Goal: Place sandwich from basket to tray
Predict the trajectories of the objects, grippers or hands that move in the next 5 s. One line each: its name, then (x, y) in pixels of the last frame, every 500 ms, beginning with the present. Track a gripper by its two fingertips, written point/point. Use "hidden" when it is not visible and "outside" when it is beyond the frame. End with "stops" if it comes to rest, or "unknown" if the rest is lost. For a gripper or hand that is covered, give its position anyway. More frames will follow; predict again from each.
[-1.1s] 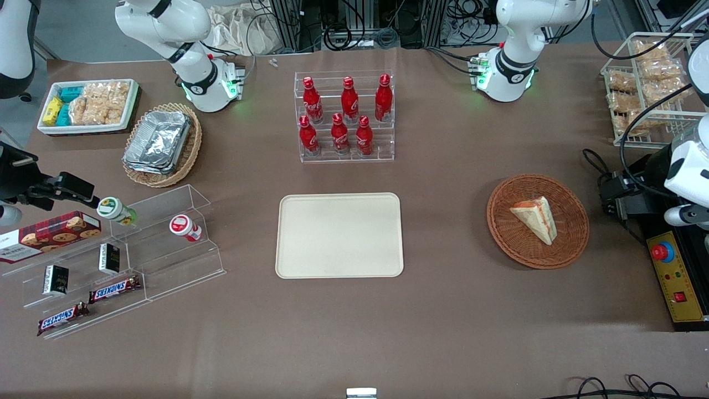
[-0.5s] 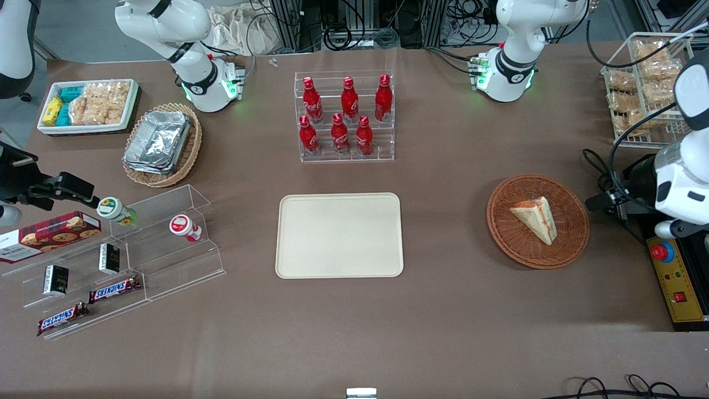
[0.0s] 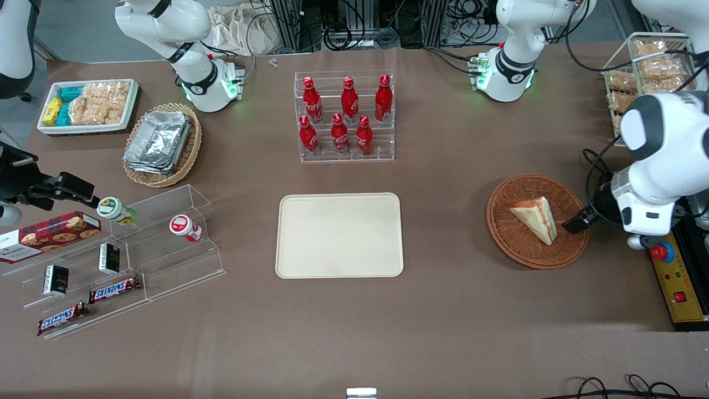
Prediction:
wedge sandwich: (537, 217) (537, 217) (537, 217) (536, 219) (535, 216) (535, 216) (535, 216) (535, 216) (536, 215) (540, 213) (563, 197)
gripper: (567, 228)/(590, 207) (550, 218)/(568, 196) (540, 217)/(555, 195) (536, 218)/(551, 197) (544, 210)/(560, 188) (540, 216)/(556, 194) (536, 218)/(552, 197) (533, 220)/(549, 198) (530, 222)/(545, 201) (532, 219)/(539, 210) (561, 199)/(566, 194)

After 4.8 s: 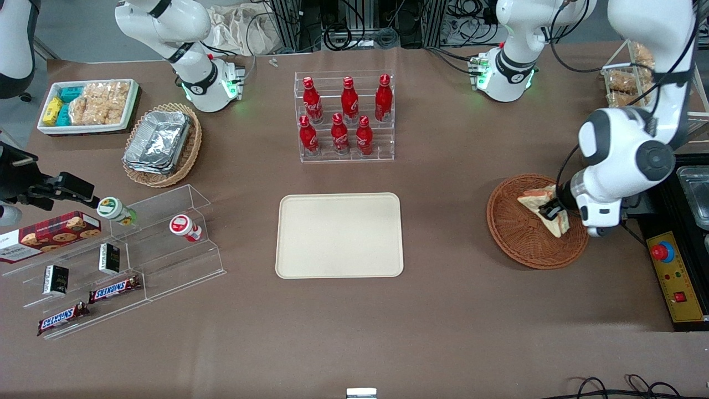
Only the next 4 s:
wedge sandwich: (547, 208) (582, 183) (485, 199) (408, 218) (386, 233) hidden hidden hidden (384, 237)
gripper: (543, 211)/(549, 203) (577, 182)/(584, 179) (482, 172)/(490, 171) (397, 213)/(404, 212) (384, 232)/(390, 231) (376, 233)/(391, 233) (382, 246)/(414, 242) (470, 246)/(506, 235) (506, 205)/(545, 194)

